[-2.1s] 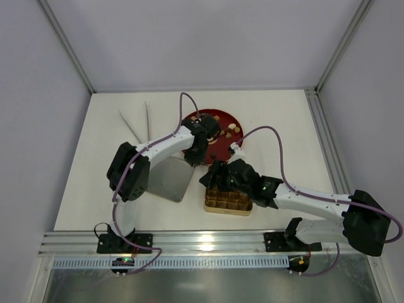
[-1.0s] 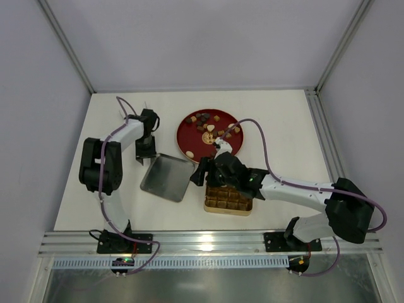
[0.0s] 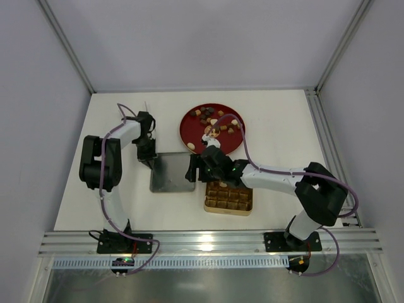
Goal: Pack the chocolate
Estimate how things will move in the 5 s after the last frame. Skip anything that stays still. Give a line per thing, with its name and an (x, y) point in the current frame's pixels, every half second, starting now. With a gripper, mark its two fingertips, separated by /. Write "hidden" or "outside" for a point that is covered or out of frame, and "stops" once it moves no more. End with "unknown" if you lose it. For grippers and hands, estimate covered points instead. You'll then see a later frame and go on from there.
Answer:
tin lid with yellow bear print and silver underside: (173, 172) (173, 177) (173, 177) (173, 177) (174, 178) (178, 180) (181, 178) (182, 177) (183, 176) (184, 175) (186, 173)
gold chocolate tin with compartments: (229, 192) (229, 192) (232, 193) (237, 193) stops
robot's left gripper: (153, 168)/(153, 168) (152, 170)/(152, 170) (152, 169)/(153, 169) (149, 173)/(155, 172) (149, 174)/(159, 173) (150, 169)/(162, 167) (153, 176)/(166, 173) (158, 176)/(169, 173) (161, 177)/(170, 174) (165, 173)/(169, 172) (167, 170)/(169, 169)
robot's right gripper: (186, 177)/(202, 176) (187, 170)/(202, 169) (188, 171)/(203, 170) (193, 175)/(202, 175) (194, 171)/(198, 171) (196, 170)/(197, 170) (201, 166)/(201, 166) (201, 165)/(202, 165) (203, 166)/(204, 166) (204, 165)/(205, 165) (207, 166)/(207, 166)

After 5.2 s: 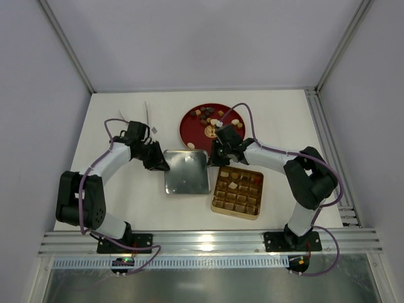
tin lid with yellow bear print and silver underside: (187, 172) (187, 170) (187, 168) (187, 165) (187, 161) (187, 157) (188, 155) (189, 156) (190, 154) (201, 150) (210, 149)
robot's left gripper: (168, 169)/(170, 168) (170, 165)/(171, 165) (170, 162)/(172, 161) (173, 159)/(174, 158) (172, 155)/(173, 154) (172, 152)/(173, 151) (174, 151)/(174, 150) (174, 150)/(175, 149) (170, 153)/(176, 145) (159, 122)/(170, 115) (157, 122)/(168, 114)
robot's right gripper: (207, 165)/(207, 165) (208, 166)/(208, 166) (203, 166)/(204, 166) (200, 164)/(207, 165) (196, 153)/(209, 152) (192, 172)/(206, 159) (186, 189)/(195, 171) (187, 179)/(193, 165) (188, 166)/(188, 164) (197, 161)/(198, 160) (225, 150)/(227, 149)

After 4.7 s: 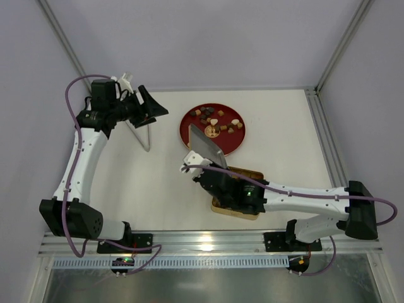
tin lid with yellow bear print and silver underside: (208, 150) (211, 148) (211, 146) (210, 144) (208, 144) (209, 147) (210, 150) (213, 154) (216, 162) (217, 172) (216, 177)
gold chocolate tin with compartments: (237, 193) (237, 193) (237, 193) (237, 193) (237, 193) (237, 193) (237, 193) (237, 193) (236, 192) (234, 192) (226, 191)
robot's left gripper: (156, 119)/(167, 111) (164, 127)/(173, 119) (183, 127)/(187, 122) (195, 132)/(195, 129) (198, 135)/(198, 135) (201, 142)/(201, 141) (201, 143)/(201, 142) (205, 147)/(205, 146) (211, 154)/(211, 153) (211, 164)/(211, 164) (209, 171)/(209, 170)
robot's right gripper: (207, 162)/(209, 160) (228, 143)/(230, 142) (220, 148)/(221, 148) (222, 143)/(222, 143) (221, 143)/(221, 144) (221, 145)/(226, 149) (231, 150)/(243, 156) (262, 169)/(273, 175) (271, 191)/(271, 191) (259, 190)/(259, 190) (248, 181)/(248, 181)

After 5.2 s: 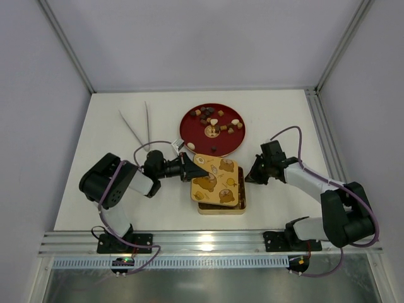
tin lid with yellow bear print and silver underside: (215, 180) (215, 181) (215, 182) (213, 182) (211, 183) (207, 183) (205, 183) (206, 185) (207, 185) stops
gold chocolate tin with compartments: (222, 191) (222, 191) (222, 191) (222, 191) (219, 191) (214, 192) stops
robot's left gripper: (208, 173)/(208, 173) (207, 176)/(208, 174) (206, 179)/(207, 174) (202, 180)/(206, 175) (199, 181)/(205, 177) (194, 182)/(202, 178) (189, 181)/(197, 176) (184, 183)/(193, 179) (181, 183)/(190, 179) (184, 184)/(192, 181) (185, 183)/(194, 182)
robot's right gripper: (245, 180)/(245, 180) (244, 180)/(245, 180) (244, 180)/(244, 180) (244, 179)/(244, 180) (243, 180)/(243, 180) (243, 180)/(243, 180) (243, 180)/(243, 180) (241, 181)/(242, 181) (239, 183)/(239, 183) stops

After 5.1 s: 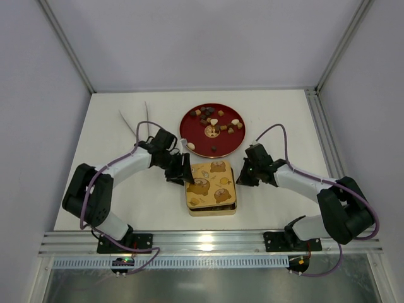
robot's left gripper: (185, 184)/(194, 183) (187, 184)/(196, 185) (188, 186)/(197, 187) (187, 188)/(197, 190) (186, 190)/(196, 192) (185, 193)/(196, 195) (185, 193)/(196, 195) (187, 193)/(198, 195) (187, 193)/(199, 195) (180, 182)/(194, 183) (177, 154)/(192, 155)
robot's right gripper: (237, 182)/(237, 182) (236, 183)/(236, 183) (235, 184)/(236, 184) (235, 184)/(235, 184) (236, 183)/(236, 183) (236, 181)/(238, 182) (237, 174)/(246, 177) (232, 179)/(241, 181) (229, 177)/(238, 179) (231, 175)/(240, 177) (239, 146)/(253, 147)

